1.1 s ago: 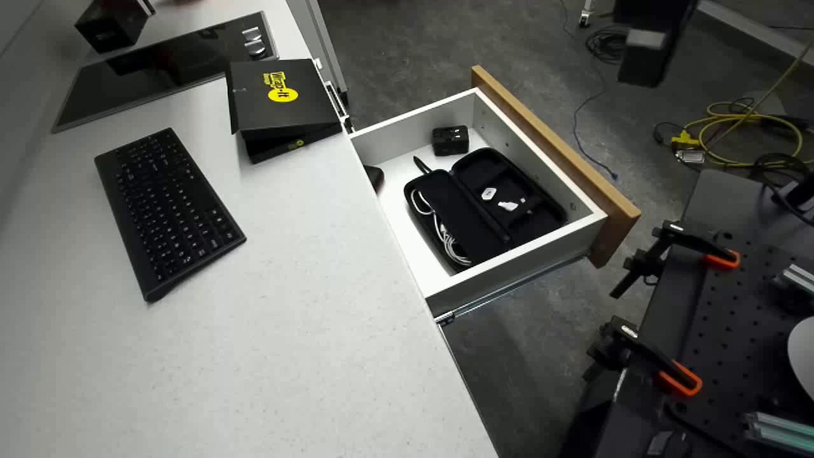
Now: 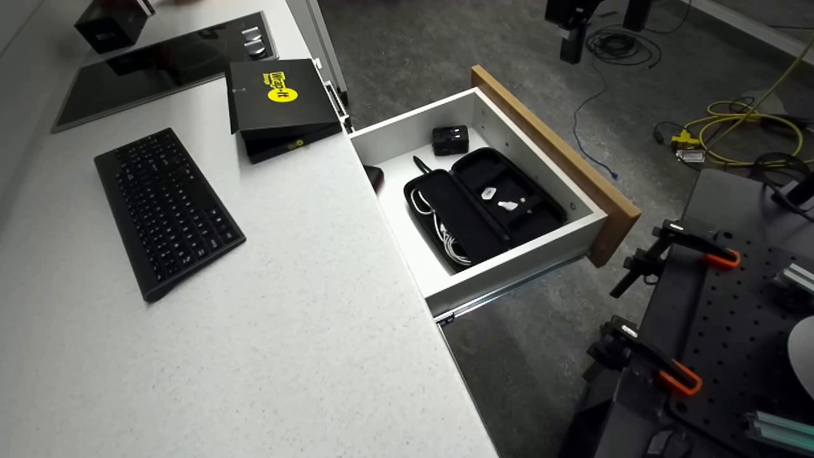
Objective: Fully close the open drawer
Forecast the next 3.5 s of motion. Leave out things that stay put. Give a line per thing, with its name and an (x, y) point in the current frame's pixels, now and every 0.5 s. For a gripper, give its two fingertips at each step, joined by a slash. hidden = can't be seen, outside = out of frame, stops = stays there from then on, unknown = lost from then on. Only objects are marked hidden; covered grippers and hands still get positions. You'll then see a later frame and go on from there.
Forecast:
white drawer with wooden front: (487, 198) (487, 198) (487, 198) (487, 198) (474, 204) (430, 222) (395, 235) (380, 241)
black two-finger robot gripper: (570, 61)/(632, 29) (575, 86)/(636, 63) (563, 86)/(620, 68) (541, 94)/(593, 85) (513, 121)/(561, 121) (466, 146)/(513, 147) (435, 159)/(482, 161) (422, 168)/(466, 171)

